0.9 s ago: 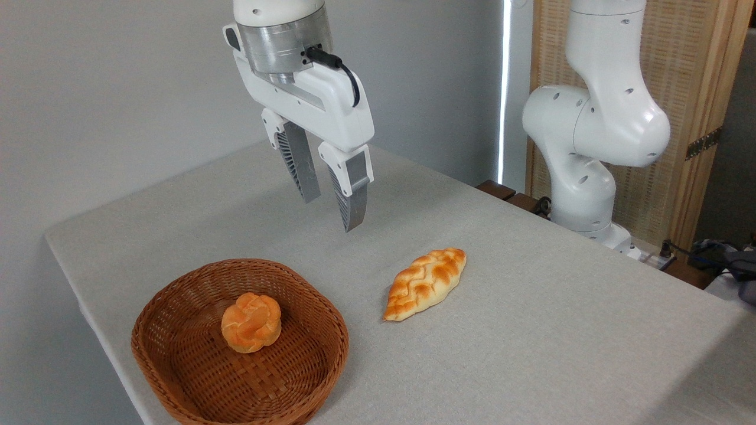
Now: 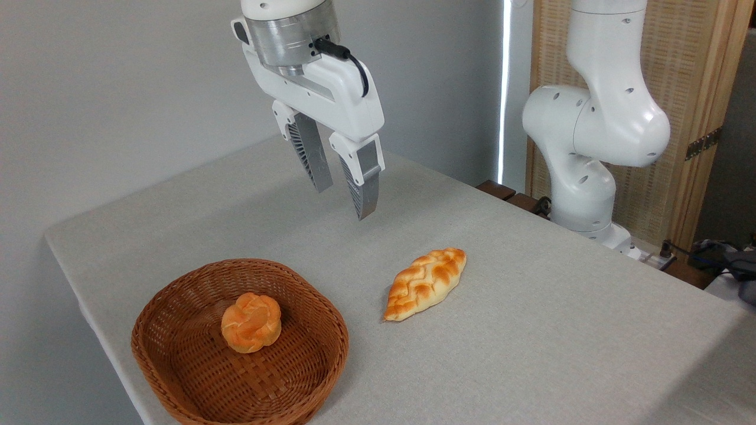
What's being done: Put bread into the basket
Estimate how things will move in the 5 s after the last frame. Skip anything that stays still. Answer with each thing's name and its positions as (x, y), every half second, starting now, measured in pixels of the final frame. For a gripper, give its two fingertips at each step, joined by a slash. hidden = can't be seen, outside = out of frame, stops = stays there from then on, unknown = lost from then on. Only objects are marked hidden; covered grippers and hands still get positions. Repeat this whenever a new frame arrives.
long braided bread: (425, 283) (425, 283) (425, 283) (427, 283) (430, 282) (429, 281) (429, 280) (384, 258) (300, 271) (282, 312) (282, 359)
robot gripper: (324, 190)/(365, 218) (327, 189)/(367, 216) (346, 205)/(382, 233) (368, 235)/(402, 262) (389, 264)/(422, 291) (399, 275)/(424, 294) (407, 280)/(421, 292) (365, 256)/(375, 266) (286, 264)/(293, 274) (261, 276)/(273, 295) (250, 287)/(271, 317)

